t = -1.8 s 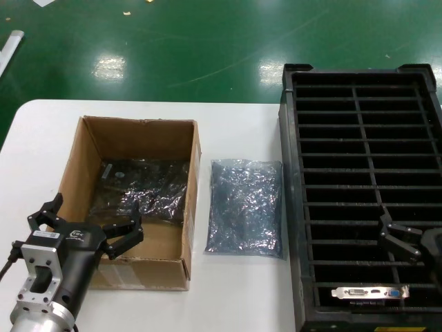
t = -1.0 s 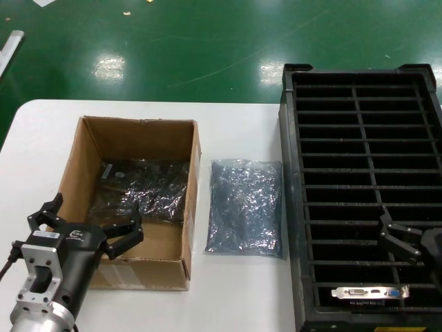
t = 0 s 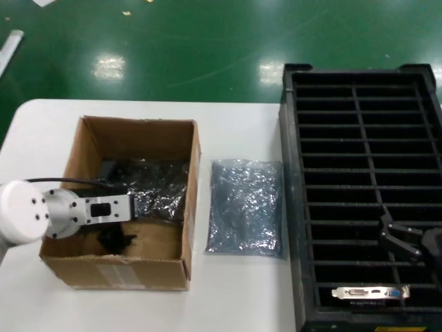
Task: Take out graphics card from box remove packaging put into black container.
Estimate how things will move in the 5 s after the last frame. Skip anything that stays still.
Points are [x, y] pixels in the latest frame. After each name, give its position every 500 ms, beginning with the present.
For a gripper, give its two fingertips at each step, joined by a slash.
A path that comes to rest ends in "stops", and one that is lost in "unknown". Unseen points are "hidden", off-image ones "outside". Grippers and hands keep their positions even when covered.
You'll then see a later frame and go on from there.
graphics card: [135, 189] [135, 189] [135, 189] [135, 185] [135, 181] [128, 160] [120, 136] [119, 130] [129, 150] [140, 171] [143, 180]
translucent anti-static bag: [141, 192] [141, 192] [141, 192] [142, 187] [143, 182] [138, 161] [131, 137] [131, 131] [142, 151] [152, 172] [155, 181]
robot's left gripper: [128, 173]/[135, 232] [125, 161]/[127, 217] [125, 171]/[127, 215] [128, 173]/[129, 196] [130, 173]/[131, 182] [123, 152]/[123, 155] [104, 109]/[105, 113] [102, 123]/[103, 128] [123, 160]/[124, 164] stops
robot's right gripper: [380, 209]/outside [380, 209]/outside [380, 209]/outside [380, 209]/outside [380, 209]/outside [380, 209]/outside [380, 209]/outside [380, 209]/outside [377, 209]/outside [317, 186]/[390, 163] [279, 209]/[332, 170]

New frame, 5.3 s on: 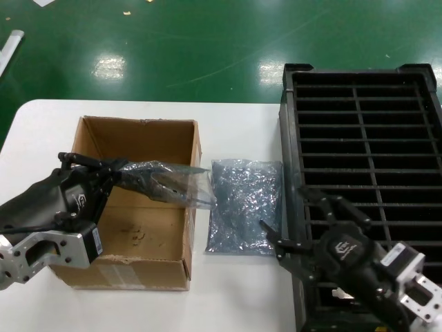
graphics card: [142, 181] [142, 181] [142, 181] [142, 181] [142, 181] [141, 181] [137, 178] [135, 179] [137, 185] [147, 179] [158, 170]
robot's right gripper: [261, 231]/[299, 195] [238, 222]/[253, 205] [212, 204]/[216, 199] [179, 196]/[181, 192] [178, 197]/[180, 193] [173, 205]/[180, 191] [157, 202]/[171, 179] [164, 179]/[171, 169] [161, 181]/[165, 175] [177, 171]/[182, 165] [189, 160]/[194, 153]

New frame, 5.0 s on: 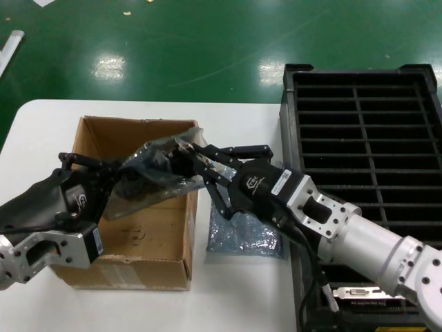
graphics card: [158, 170] [191, 156] [260, 146] [322, 145] [351, 179] [361, 193] [359, 199] [355, 201] [352, 204] stops
translucent anti-static bag: [155, 174] [157, 171] [154, 163] [152, 156] stops
robot's right gripper: [189, 160]/[194, 153] [221, 147]/[226, 140] [298, 115]/[303, 107] [348, 129]/[352, 122] [355, 162]/[358, 155] [362, 175]/[364, 169] [356, 183]/[359, 176] [349, 190]/[352, 184] [340, 197]/[343, 190] [342, 195]/[345, 188] [342, 193]/[345, 187]

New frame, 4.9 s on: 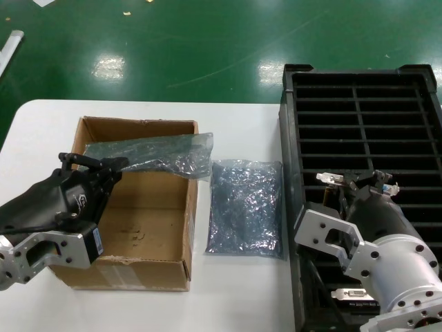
graphics card: [350, 205] [353, 205] [355, 203] [359, 200] [361, 199] [360, 196] [358, 200] stops
robot's right gripper: [340, 194]/[343, 188] [347, 192]/[350, 185] [353, 199]/[356, 192] [365, 189]/[368, 183] [366, 179]/[369, 173] [364, 176]/[367, 170] [357, 186]/[360, 179] [365, 180]/[368, 173] [364, 179]/[367, 173] [359, 187]/[362, 181] [357, 190]/[360, 184]

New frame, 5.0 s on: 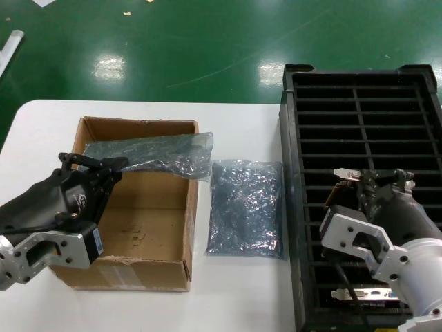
graphics card: [358, 201] [355, 204] [357, 203] [359, 202] [358, 203] [354, 205] [350, 207] [351, 207] [355, 207] [356, 202] [356, 186]
robot's right gripper: [357, 190]/[360, 184] [348, 200]/[351, 193] [352, 193]/[355, 186] [361, 184]/[365, 178] [359, 186]/[362, 180] [351, 199]/[354, 193] [342, 207]/[345, 201] [345, 216]/[349, 209] [353, 208]/[356, 202] [353, 182]/[357, 175] [356, 168]/[359, 161]

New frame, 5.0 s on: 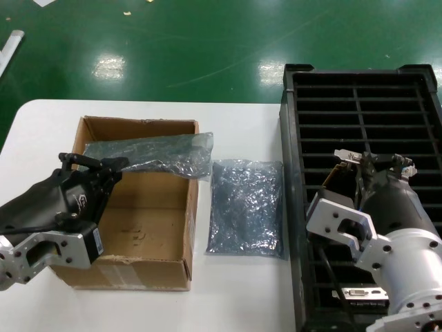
graphics card: [356, 186] [356, 184] [356, 181] [358, 183] [359, 184] [350, 179] [348, 183] [345, 187] [345, 196] stops
translucent anti-static bag: [152, 156] [152, 156] [152, 156] [152, 156] [152, 156] [152, 156] [152, 156] [152, 156] [152, 156] [155, 156] [169, 157]
robot's left gripper: [123, 160]/[124, 164] [123, 160]/[124, 164] [123, 160]/[124, 164] [123, 160]/[124, 164] [123, 160]/[124, 164] [123, 160]/[124, 164] [123, 160]/[124, 164] [123, 160]/[124, 164] [123, 160]/[124, 164] [123, 160]/[124, 164] [158, 170]/[160, 174]
robot's right gripper: [356, 168]/[359, 161] [354, 171]/[357, 165] [351, 165]/[353, 159] [356, 165]/[358, 158] [357, 168]/[359, 161] [340, 170]/[342, 164] [338, 174]/[340, 168] [334, 175]/[337, 166] [335, 175]/[349, 149] [328, 164]/[379, 148] [334, 158]/[404, 154]

